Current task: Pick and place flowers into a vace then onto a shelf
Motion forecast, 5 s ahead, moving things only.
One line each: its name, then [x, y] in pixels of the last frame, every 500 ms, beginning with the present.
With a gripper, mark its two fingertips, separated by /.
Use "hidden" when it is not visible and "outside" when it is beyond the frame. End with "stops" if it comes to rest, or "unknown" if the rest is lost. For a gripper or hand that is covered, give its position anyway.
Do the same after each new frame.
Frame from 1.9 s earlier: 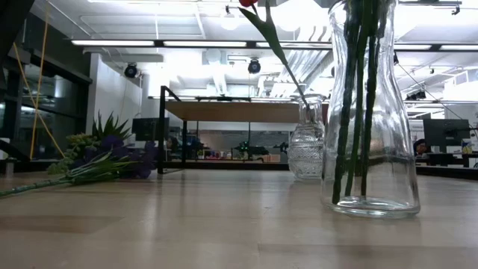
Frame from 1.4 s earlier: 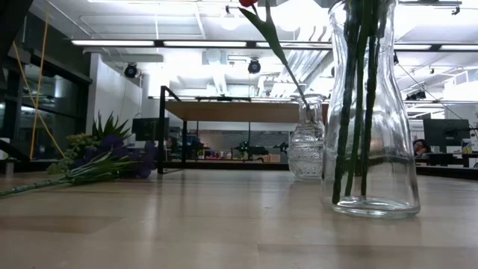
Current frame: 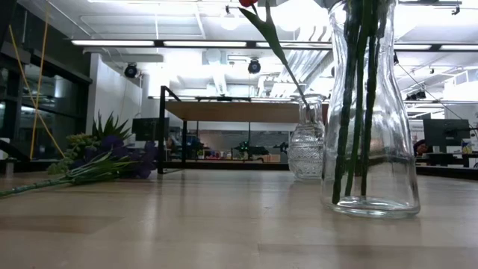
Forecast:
blue flower bunch: hidden [309, 16] [303, 23] [300, 26] [298, 29] [293, 34] [287, 37] [285, 40] [285, 47] [285, 55] [286, 60]
robot's left gripper: outside [197, 1]/outside [190, 24]/[199, 22] stops
robot's right gripper: outside [299, 5]/[299, 5] [297, 23]/[297, 23] [299, 37]/[299, 37] [301, 36]/[301, 36] [294, 52]/[294, 52] [296, 63]/[296, 63] [300, 70]/[300, 70] [303, 79]/[303, 80] [302, 77]/[304, 81] [301, 75]/[304, 81]

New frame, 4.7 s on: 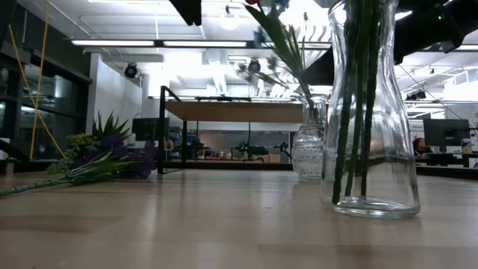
blue flower bunch: [285, 58] [286, 61] [289, 61] [294, 60] stops
robot's left gripper: [189, 24]/[199, 25] [189, 24]/[199, 25] [189, 25]/[199, 25] [189, 26]/[199, 24] [182, 28]/[201, 14] [146, 36]/[177, 25] [53, 67]/[89, 74] [67, 110]/[110, 111] [46, 172]/[96, 174] [44, 187]/[94, 189] [71, 186]/[94, 187]
robot's right gripper: [302, 76]/[304, 82] [303, 78]/[305, 85] [308, 60]/[310, 68] [317, 31]/[317, 41] outside outside outside outside outside outside outside

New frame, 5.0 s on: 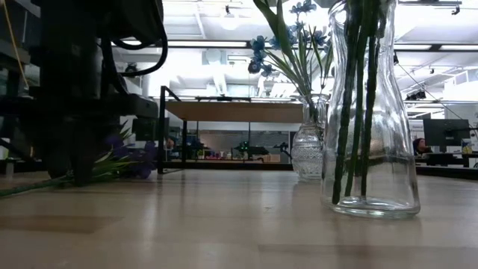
purple flower bunch: [99, 164] [98, 150] [125, 94] [166, 22] hidden hidden hidden hidden hidden hidden hidden
robot's left gripper: [71, 186]/[94, 187] [75, 185]/[82, 185] [71, 113]/[77, 114] outside outside outside outside outside outside outside outside

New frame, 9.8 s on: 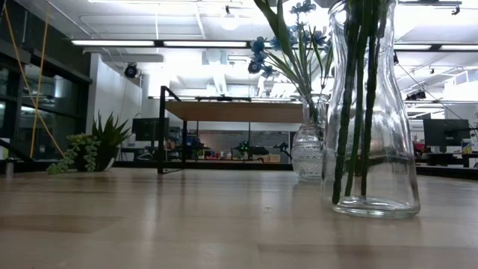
purple flower bunch: hidden hidden hidden hidden hidden [321, 29] [314, 30] [320, 36] [322, 39] [319, 42] [314, 45]
robot's left gripper: outside outside [152, 28]/[167, 23] [121, 33]/[139, 27] [129, 28]/[146, 23] [131, 26]/[149, 21] stops
robot's right gripper: outside outside outside outside [320, 3]/[320, 4] [307, 23]/[307, 24] [303, 36]/[303, 37] [310, 50]/[310, 51] [311, 55]/[311, 56] [309, 66]/[309, 66] [304, 74]/[305, 75]

